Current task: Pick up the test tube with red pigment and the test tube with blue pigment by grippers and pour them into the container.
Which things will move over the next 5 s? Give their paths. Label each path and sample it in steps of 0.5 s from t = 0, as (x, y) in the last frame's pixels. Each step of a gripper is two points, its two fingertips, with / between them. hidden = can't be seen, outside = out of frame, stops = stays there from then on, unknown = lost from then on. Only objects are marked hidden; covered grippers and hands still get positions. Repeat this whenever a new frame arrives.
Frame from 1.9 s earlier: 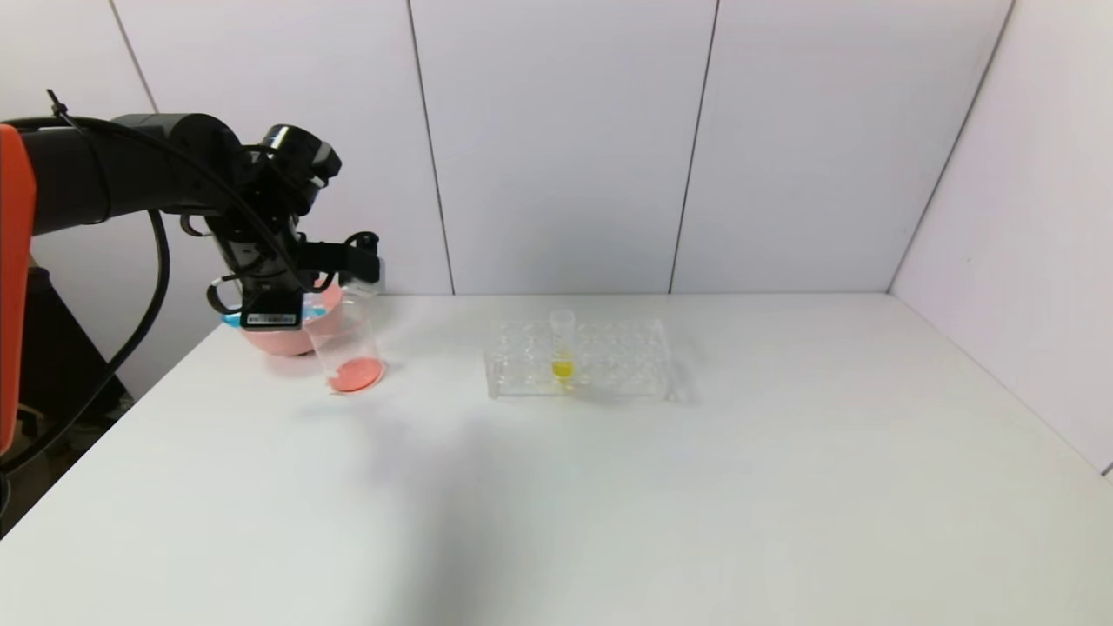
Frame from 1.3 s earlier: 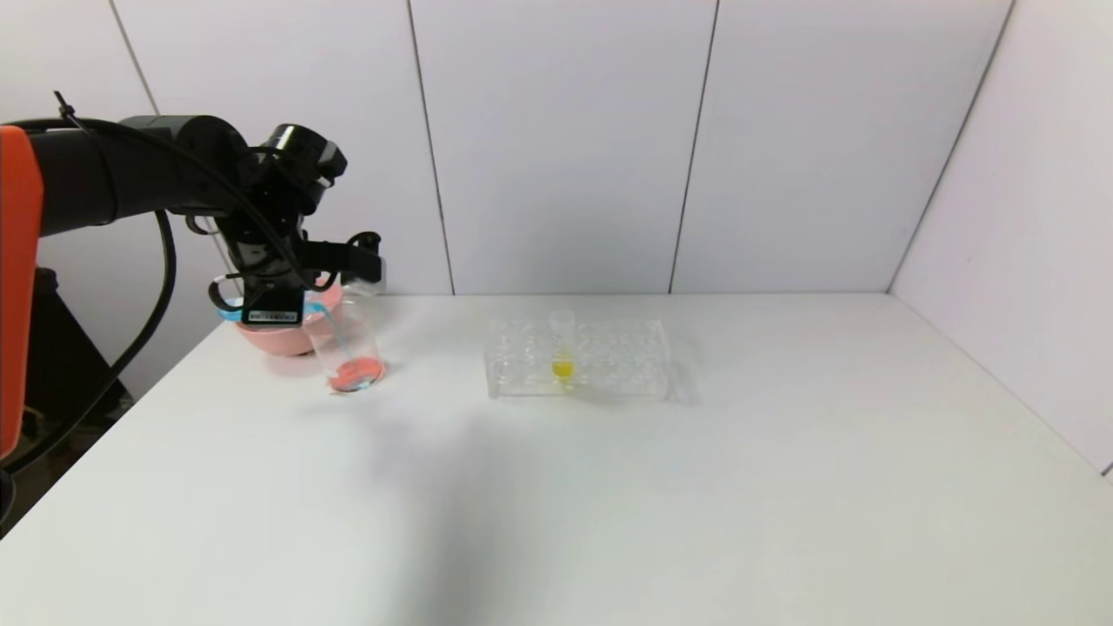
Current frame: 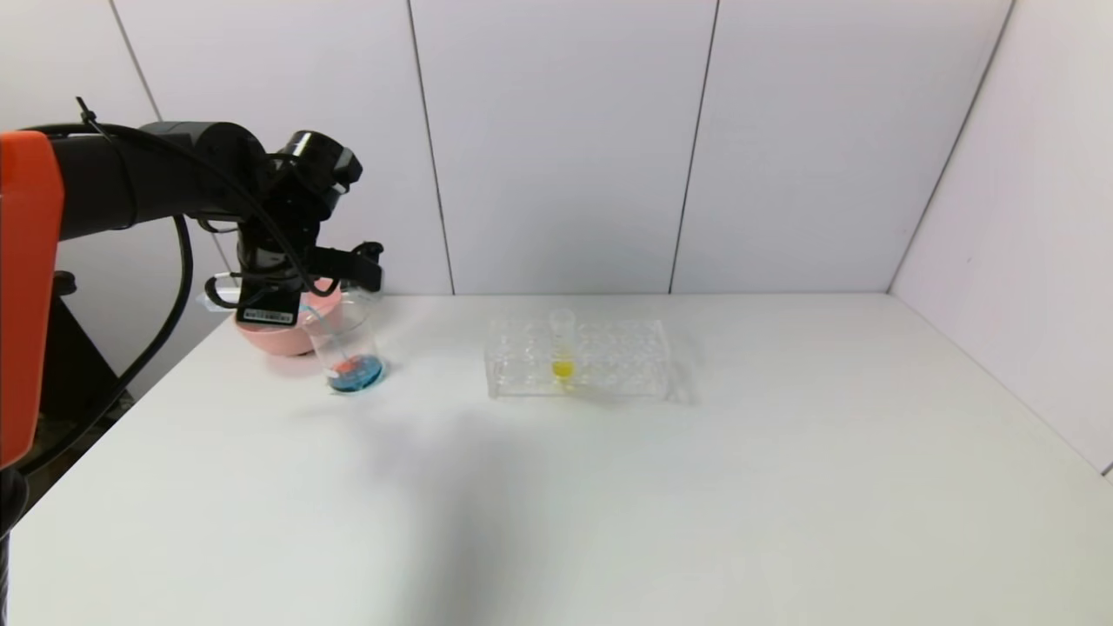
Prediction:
clear test tube for blue pigment: (263, 299) (270, 297) (277, 297) (286, 297) (318, 293) (277, 303) (248, 296) (225, 283) (251, 284) (272, 295) (278, 313)
robot's left gripper: (273, 288)/(271, 304) (280, 287)/(277, 304) (288, 286)/(286, 303) (300, 289)/(303, 305) (324, 274)/(339, 282) (261, 285)/(282, 287) (191, 285)/(214, 282) (182, 287)/(204, 283) (236, 255)/(254, 252) (255, 266)/(273, 263) (233, 267)/(293, 257)

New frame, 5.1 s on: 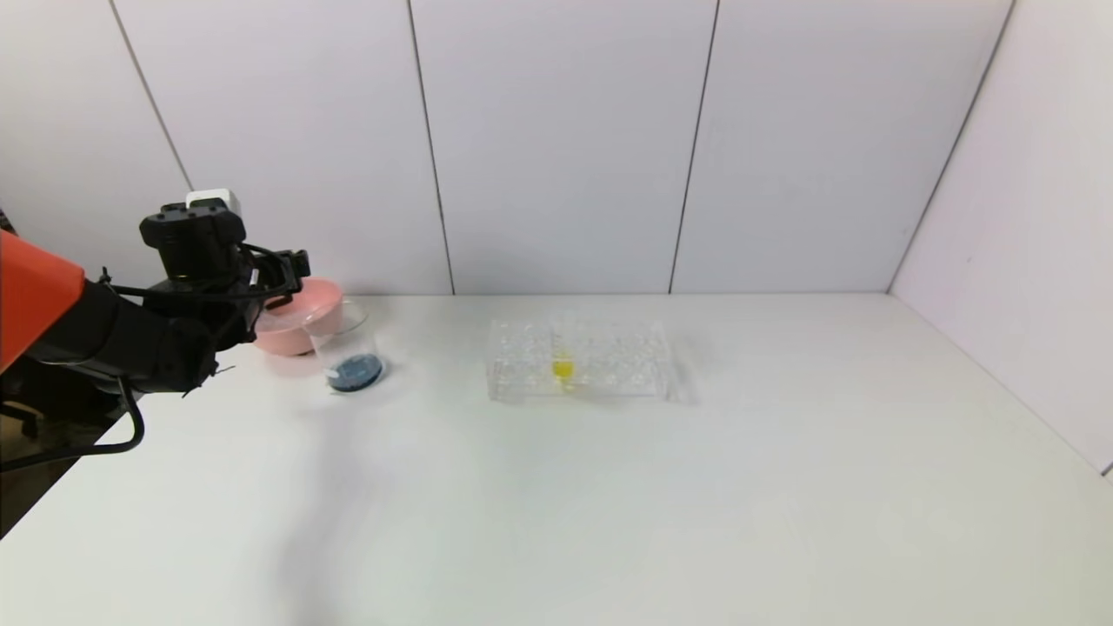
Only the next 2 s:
robot's left gripper: (226, 267)/(297, 255) (242, 267)/(319, 260) (193, 266)/(282, 261) outside/(122, 281) outside

